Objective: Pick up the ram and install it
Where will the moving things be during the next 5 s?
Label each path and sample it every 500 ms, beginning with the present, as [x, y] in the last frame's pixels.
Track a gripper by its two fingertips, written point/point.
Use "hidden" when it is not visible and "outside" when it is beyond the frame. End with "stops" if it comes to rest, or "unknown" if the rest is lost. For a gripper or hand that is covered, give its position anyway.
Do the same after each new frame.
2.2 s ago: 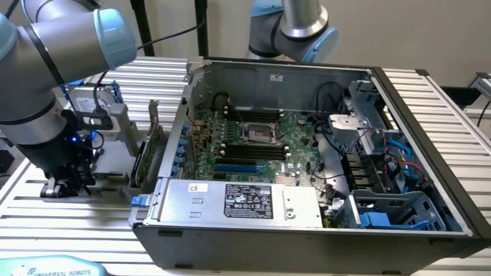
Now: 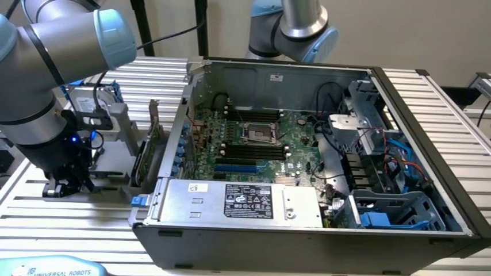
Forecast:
green RAM stick: [87, 190] [87, 190] [87, 190] [83, 187] [78, 182] [73, 175] [69, 167] [71, 159] [72, 150] [75, 142] [86, 135]
black two-finger gripper: [91, 189]/[93, 186] [91, 189]/[93, 186] [91, 189]/[93, 186] [87, 185]/[88, 182] [82, 180]/[84, 177] [78, 173]/[80, 170] [75, 166]/[77, 162] [77, 157]/[79, 154] [79, 149]/[80, 146] [82, 141]/[83, 138] [93, 135]/[94, 132]

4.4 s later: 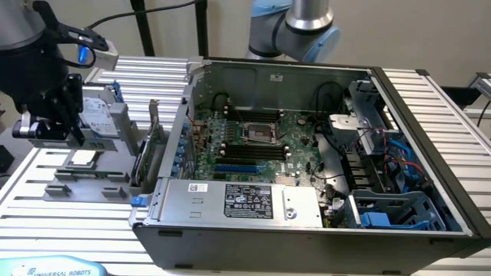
green RAM stick: [73, 143] [84, 137] [95, 130] [106, 123] [117, 116] [132, 114] [149, 114] [163, 112] [177, 110] [189, 107] [201, 103]
black two-finger gripper: [80, 143]/[81, 140] [91, 136]/[92, 133] [101, 129]/[103, 126] [112, 123]/[114, 120] [123, 116]/[124, 113] [138, 114]/[139, 111] [154, 114]/[155, 111] [169, 112]/[170, 109] [183, 110]/[184, 107] [195, 106]/[196, 103] [205, 102]/[206, 99]

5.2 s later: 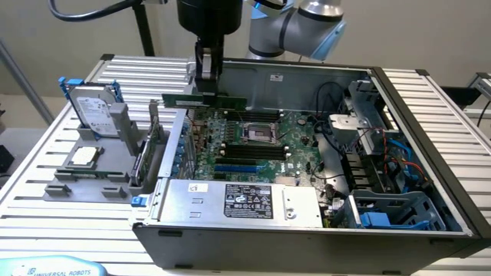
green RAM stick: [205, 102] [214, 99] [223, 96] [235, 95] [247, 96] [257, 97] [264, 98] stops
black two-finger gripper: [209, 100]/[210, 97] [219, 98]/[220, 95] [229, 95]/[230, 92] [240, 94]/[241, 90] [253, 94]/[253, 91] [262, 96]/[262, 93] [269, 97]/[269, 94] stops

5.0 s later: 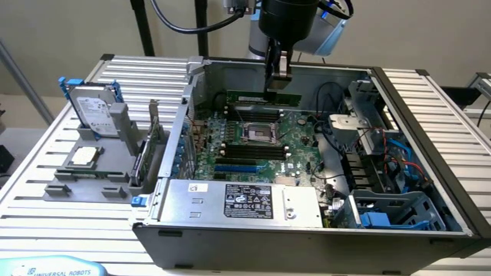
green RAM stick: [264, 98] [263, 100] [262, 103] [261, 106] [261, 110] [260, 113] [260, 116] [260, 118] [261, 121] [260, 124] [260, 127]
black two-finger gripper: [269, 97]/[269, 94] [269, 99]/[269, 96] [268, 102]/[268, 99] [267, 106]/[267, 103] [267, 110]/[267, 107] [266, 113]/[266, 110] [265, 116]/[265, 112] [266, 118]/[266, 115] [266, 121]/[266, 118] [266, 124]/[266, 121] [265, 127]/[265, 124]

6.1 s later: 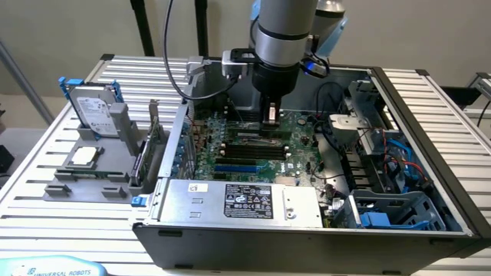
green RAM stick: [259, 133] [259, 137] [258, 140] [258, 143] [257, 146] stops
black two-finger gripper: [264, 133]/[264, 130] [263, 137]/[263, 134] [263, 140]/[263, 136] [262, 143]/[262, 140] [262, 145]/[262, 142] stops

